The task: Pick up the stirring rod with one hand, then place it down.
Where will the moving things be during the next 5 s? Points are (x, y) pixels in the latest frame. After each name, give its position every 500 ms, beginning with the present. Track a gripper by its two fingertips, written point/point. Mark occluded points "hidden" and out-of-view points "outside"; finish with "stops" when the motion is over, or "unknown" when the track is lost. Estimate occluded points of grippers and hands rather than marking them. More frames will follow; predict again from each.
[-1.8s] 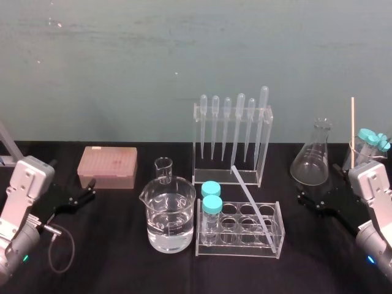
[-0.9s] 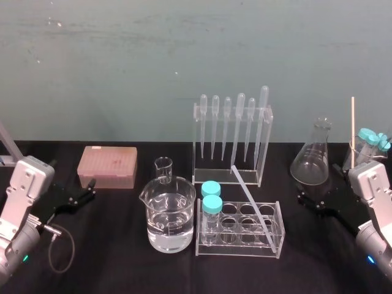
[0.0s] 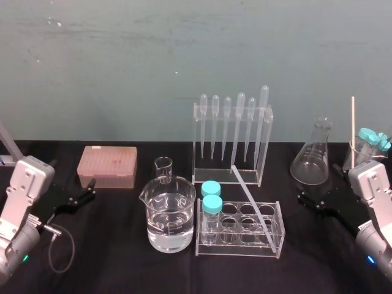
translucent white stirring rod: (254, 209) (254, 209) (254, 209) (254, 209) (254, 209) (254, 209) (254, 209) (255, 208) (256, 209) (259, 181) (263, 147)
robot's right gripper: (298, 184)/(331, 166) (301, 180)/(335, 163) (277, 131)/(314, 110) (228, 161)/(256, 136) (222, 183)/(246, 162) (221, 188)/(245, 168) (222, 186)/(243, 169) (229, 182)/(238, 174) (234, 179)/(237, 178) (241, 155)/(243, 152) (251, 106)/(254, 104)

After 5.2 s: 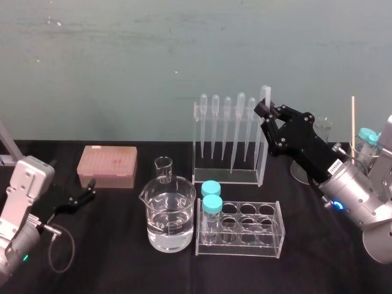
translucent white stirring rod: (265, 136) (266, 145) (266, 144) (266, 143) (266, 143) (266, 143) (266, 143) (267, 143) (268, 146) (270, 158) (267, 175)
robot's right gripper: (258, 103)/(261, 101) (259, 112)/(262, 110) (259, 111)/(262, 109) (260, 110)/(262, 108) (260, 110)/(262, 108) (260, 110)/(262, 108) (259, 110)/(262, 108) (260, 110)/(262, 108) (262, 112)/(264, 110) (261, 127)/(264, 125) (256, 145)/(258, 143)

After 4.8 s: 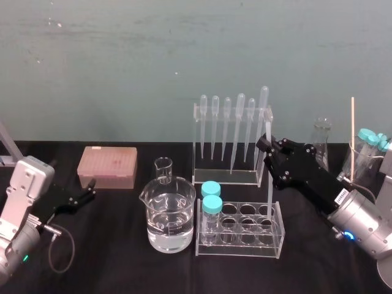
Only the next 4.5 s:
translucent white stirring rod: (269, 170) (263, 183) (259, 199) (258, 203) (256, 208) stops
robot's right gripper: (259, 139)/(261, 137) (250, 153)/(252, 150) (242, 171)/(244, 169) (241, 174)/(243, 171) (239, 174)/(244, 169) (232, 178)/(248, 162) (244, 156)/(270, 134) (291, 161)/(321, 149) (294, 177)/(323, 166) (293, 175)/(323, 165)

